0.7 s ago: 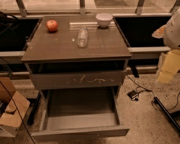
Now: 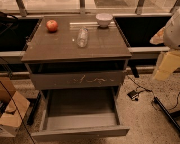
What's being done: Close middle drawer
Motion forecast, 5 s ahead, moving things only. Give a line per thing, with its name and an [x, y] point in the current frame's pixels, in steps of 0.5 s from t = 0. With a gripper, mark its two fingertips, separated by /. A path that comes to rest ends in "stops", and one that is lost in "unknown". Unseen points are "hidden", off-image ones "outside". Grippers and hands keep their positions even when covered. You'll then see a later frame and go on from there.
gray wooden drawer: [81, 113] [81, 113] [81, 113] [81, 113] [81, 113] [81, 113] [81, 113] [81, 113] [81, 113] [81, 111] [81, 105]
robot gripper with yellow fingers: [150, 42]/[155, 81] [136, 65]/[140, 91] [122, 88]/[125, 101] [111, 105]/[114, 109] [108, 111]/[110, 114] [105, 117]/[107, 121] [103, 125]/[105, 129] [102, 133]/[104, 137] [102, 137]/[104, 140] [102, 136]/[104, 140] [101, 131]/[103, 135]

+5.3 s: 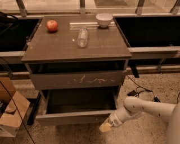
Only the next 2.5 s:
gray wooden drawer: [81, 102] [81, 102] [81, 99] [81, 96] [81, 94] [81, 92]
robot gripper with yellow fingers: [100, 128]/[102, 131] [96, 124]/[98, 127] [94, 120]/[96, 123] [94, 116]/[96, 119] [94, 113]/[96, 116] [93, 110]/[95, 112]

